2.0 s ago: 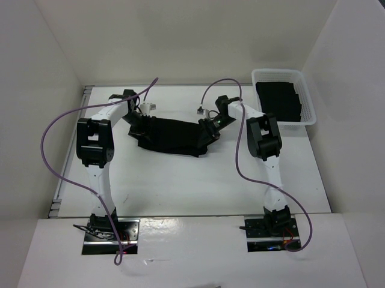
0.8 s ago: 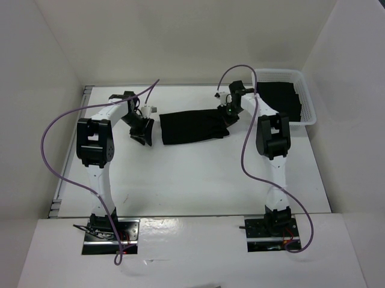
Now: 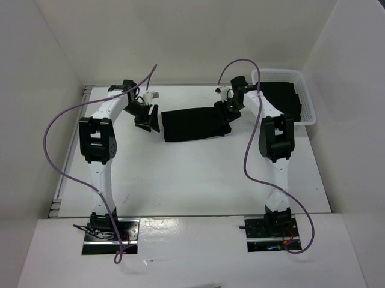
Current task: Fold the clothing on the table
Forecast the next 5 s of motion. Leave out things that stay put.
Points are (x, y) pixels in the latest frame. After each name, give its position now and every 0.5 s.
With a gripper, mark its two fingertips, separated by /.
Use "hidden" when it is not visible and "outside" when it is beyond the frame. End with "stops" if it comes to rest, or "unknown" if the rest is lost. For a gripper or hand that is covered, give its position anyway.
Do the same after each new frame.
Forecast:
robot's left gripper: (152, 132)/(160, 132) (161, 135)/(167, 135) (162, 132)/(166, 132) (169, 136)/(169, 136) (169, 138)/(169, 138) (169, 138)/(169, 138) (170, 139)/(170, 139) stops
robot's right gripper: (218, 126)/(227, 123) (218, 129)/(226, 126) (217, 127)/(225, 124) (213, 125)/(222, 123) (225, 124)/(234, 122) (223, 126)/(232, 124) (213, 127)/(221, 126) (212, 130)/(212, 130) (218, 126)/(218, 126) (216, 127)/(223, 124) (221, 128)/(229, 125)

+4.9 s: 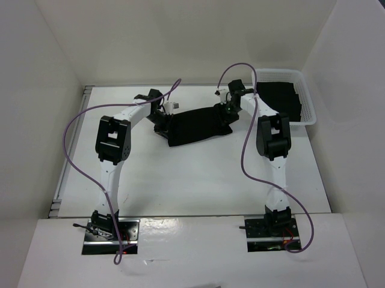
black garment: (198, 125) (199, 125) (199, 125) (199, 125) (198, 126) (198, 126) (198, 126) (198, 127) (198, 127) (194, 125) (190, 128)
robot's right gripper: (219, 127)/(226, 125) (226, 128)/(234, 125) (224, 128)/(232, 126) (223, 128)/(230, 126) (215, 131)/(222, 128) (218, 131)/(225, 128) (221, 130)/(228, 128) (225, 130)/(225, 130) (226, 128)/(226, 128) (221, 117)/(221, 117) (205, 121)/(205, 121)

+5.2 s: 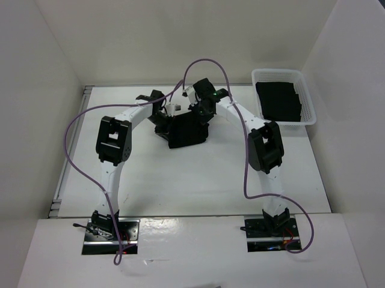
robot's left gripper: (172, 142)/(172, 142) (172, 142)/(172, 142) (171, 143)/(171, 143) (169, 143)/(170, 143) (170, 142)/(170, 142) (170, 142)/(170, 142) (160, 137)/(171, 138) (129, 122)/(143, 120) (119, 125)/(133, 124) (112, 131)/(127, 130) (109, 131)/(124, 130)
robot's right gripper: (201, 123)/(201, 123) (193, 124)/(193, 124) (183, 123)/(183, 123) (179, 136)/(179, 136) (213, 128)/(213, 128) (221, 122)/(221, 122) (216, 118)/(216, 118) (206, 121)/(206, 121) (189, 137)/(191, 131) (166, 143)/(173, 127) (179, 133)/(188, 116)

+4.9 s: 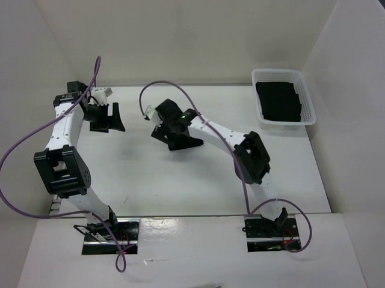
robot's left gripper: (109, 131)/(124, 130) (108, 130)/(123, 129) (103, 130)/(120, 129) (101, 131)/(118, 130) stops
robot's right gripper: (169, 140)/(177, 123) (208, 118)/(222, 105) (196, 115)/(208, 103) (188, 111)/(201, 98) (188, 120)/(200, 106) (176, 119)/(187, 105) (172, 113)/(183, 100) (181, 123)/(192, 109) (183, 124)/(194, 111) (184, 126)/(195, 113) (181, 116)/(192, 103)

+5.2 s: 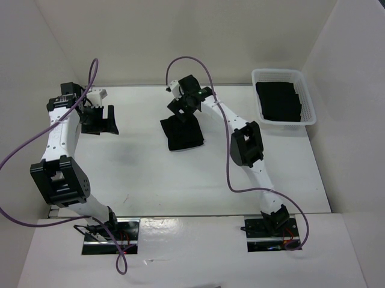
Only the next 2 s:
robot's left gripper: (101, 133)/(118, 133) (100, 134)/(118, 133) (101, 136)/(118, 135) (96, 127)/(115, 127) (82, 139)/(106, 137)
robot's right gripper: (181, 119)/(192, 106) (175, 117)/(186, 105) (168, 129)/(178, 117) (182, 99)/(197, 85) (264, 133)/(286, 130)

